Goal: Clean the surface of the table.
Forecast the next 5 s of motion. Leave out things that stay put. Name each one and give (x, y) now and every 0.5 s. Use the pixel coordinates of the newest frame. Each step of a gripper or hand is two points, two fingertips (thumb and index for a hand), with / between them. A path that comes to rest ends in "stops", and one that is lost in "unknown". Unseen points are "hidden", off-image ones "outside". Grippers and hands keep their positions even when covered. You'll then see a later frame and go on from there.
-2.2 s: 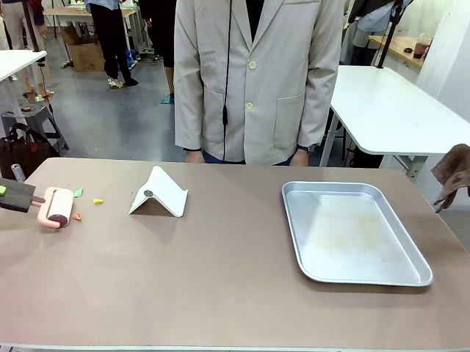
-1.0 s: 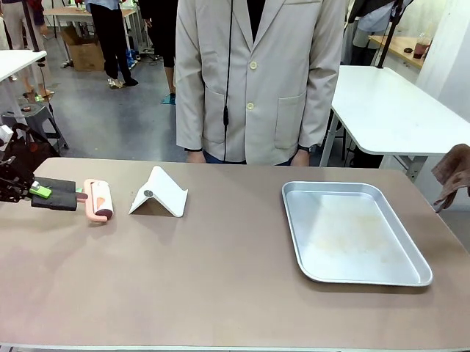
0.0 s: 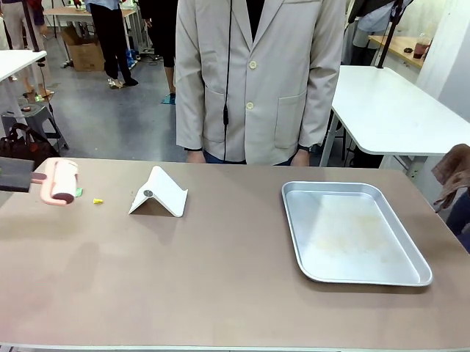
pink lint roller with black handle: (36, 178) hidden hidden hidden hidden hidden (24, 177) (30, 177) (40, 177) (51, 176) (63, 176)
green paper scrap: (78, 192) (78, 192) (78, 192) (78, 192) (78, 192) (78, 192) (78, 192) (78, 192) (79, 191) (83, 187) (88, 184)
robot's left gripper: (1, 176)/(1, 182) outside outside outside outside outside outside (3, 164)/(1, 170) (10, 167)/(7, 173) (19, 168)/(16, 174) (34, 168)/(32, 174)

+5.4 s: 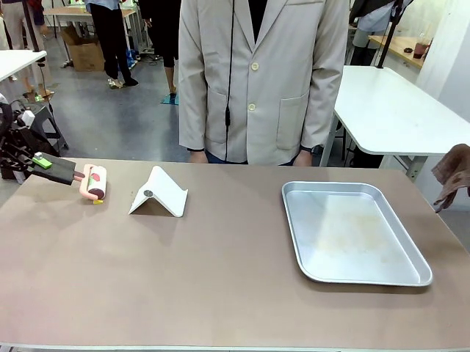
pink lint roller with black handle: (72, 175) (76, 172) (60, 171) (30, 172) (1, 173) (1, 166) (4, 173) (24, 182) (46, 192) (54, 194) (66, 195)
green paper scrap: (92, 180) (97, 176) hidden hidden hidden hidden (21, 176) (43, 183) (69, 194) hidden hidden
robot's left gripper: (49, 168)/(46, 174) (56, 165)/(53, 171) (36, 149)/(34, 155) outside outside outside outside outside (15, 183)/(13, 189) (23, 187)/(21, 193) (38, 190)/(35, 196)

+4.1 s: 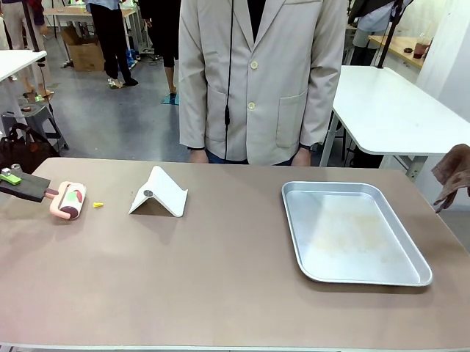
pink lint roller with black handle: (47, 194) (56, 195) (69, 195) (79, 194) (68, 197) (47, 186) (25, 176) (6, 173) (1, 161) (0, 154) (0, 151)
green paper scrap: (71, 196) hidden hidden hidden hidden hidden (60, 178) (29, 171) hidden hidden hidden
yellow paper scrap: (98, 205) (99, 205) hidden hidden hidden hidden (62, 173) (33, 164) hidden hidden hidden
orange paper scrap: hidden (82, 199) (103, 199) hidden (104, 204) hidden hidden (37, 174) (1, 164) hidden hidden
robot's left gripper: (17, 184)/(14, 190) (26, 187)/(23, 193) (41, 190)/(39, 196) (53, 192)/(50, 198) (43, 190)/(40, 196) (28, 191)/(25, 198) outside outside outside outside outside

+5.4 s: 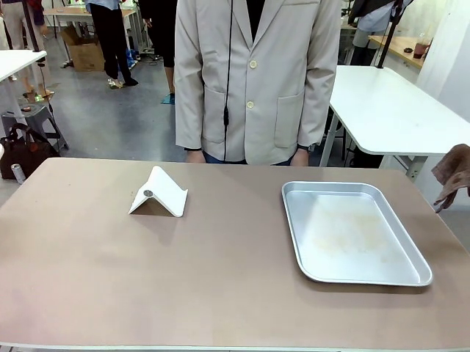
pink lint roller with black handle: (0, 151) (5, 143) (10, 135) (63, 139) (104, 143) (120, 150) (149, 160) (162, 168) (162, 172) (161, 178) (163, 182)
brown cloth: (455, 172) (425, 164) (394, 156) (333, 168) (286, 176) (283, 174) (250, 180) (235, 189) (239, 195) (242, 199) (243, 200)
green paper scrap: hidden hidden (33, 132) (97, 139) (147, 146) (160, 154) (185, 168) (194, 178) (190, 183) (187, 190) hidden
yellow paper scrap: hidden hidden (37, 125) (102, 131) (152, 137) (164, 147) (188, 162) (196, 172) (192, 178) (189, 186) (189, 192)
orange paper scrap: hidden hidden (43, 137) hidden hidden hidden hidden hidden hidden (174, 188) (176, 192)
hand on the left: (203, 169)/(197, 177) (204, 166)/(198, 173) (206, 163)/(200, 170) (206, 162)/(201, 170) (207, 162)/(201, 169) (209, 161)/(203, 169) (212, 161)/(206, 169) stops
hand on the right: (292, 170)/(296, 178) (290, 168)/(295, 176) (289, 166)/(295, 174) (291, 165)/(296, 173) (293, 164)/(297, 172) (295, 164)/(299, 172) (298, 164)/(302, 172) stops
robot's left gripper: outside outside outside (18, 106)/(22, 116) (68, 133)/(70, 142) (72, 136)/(73, 145) (132, 149)/(130, 156) (133, 152)/(129, 158) (142, 161)/(137, 166) (145, 164)/(139, 168) (148, 166)/(142, 170)
robot's right gripper: outside outside (408, 148)/(409, 144) (314, 149)/(314, 146) (287, 165)/(286, 162) (287, 166)/(286, 163) (239, 169)/(239, 166) (231, 178)/(230, 176) (238, 188)/(237, 186) stops

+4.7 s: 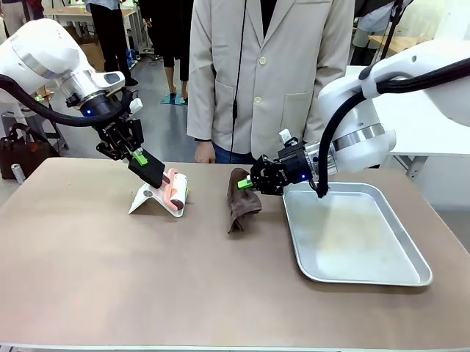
hand on the left: (214, 161)/(208, 168) (214, 161)/(208, 168) (218, 161)/(212, 169) (217, 161)/(211, 169) (214, 163)/(208, 170) (211, 164)/(205, 172) (210, 166)/(204, 174) (209, 167)/(204, 175) stops
robot's left gripper: (145, 166)/(140, 170) (149, 166)/(143, 170) (150, 165)/(143, 169) (150, 165)/(144, 169) (152, 165)/(146, 169) (151, 164)/(145, 168) (152, 162)/(147, 166) (153, 163)/(147, 166) (152, 165)/(146, 169) (152, 165)/(146, 169) (157, 157)/(136, 171)
robot's right gripper: (240, 190)/(239, 187) (241, 191)/(239, 189) (241, 191)/(239, 189) (240, 191)/(239, 189) (241, 191)/(240, 189) (242, 192)/(240, 189) (242, 192)/(240, 189) (242, 192)/(241, 189) (243, 191)/(241, 189) (244, 191)/(242, 188) (251, 198)/(242, 178)

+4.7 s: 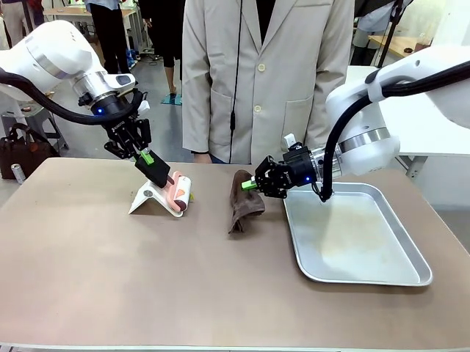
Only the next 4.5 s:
brown cloth: (246, 202) (250, 205) (253, 208) (261, 205) (267, 206) (269, 212) stops
robot's left gripper: (154, 163)/(143, 170) (154, 161)/(139, 171) (153, 151)/(129, 167) (135, 146)/(111, 163) (106, 136)/(88, 158) (96, 144)/(81, 166) (40, 167)/(42, 193) (1, 155)/(25, 187) (5, 141)/(31, 173) (5, 142)/(30, 175)
robot's right gripper: (245, 192)/(242, 187) (249, 196)/(241, 181) (258, 203)/(245, 182) (271, 198)/(248, 186) (270, 179)/(245, 168) (264, 184)/(240, 169) (298, 193)/(287, 162) (361, 183)/(369, 143) (378, 185)/(389, 147) (376, 184)/(387, 146)

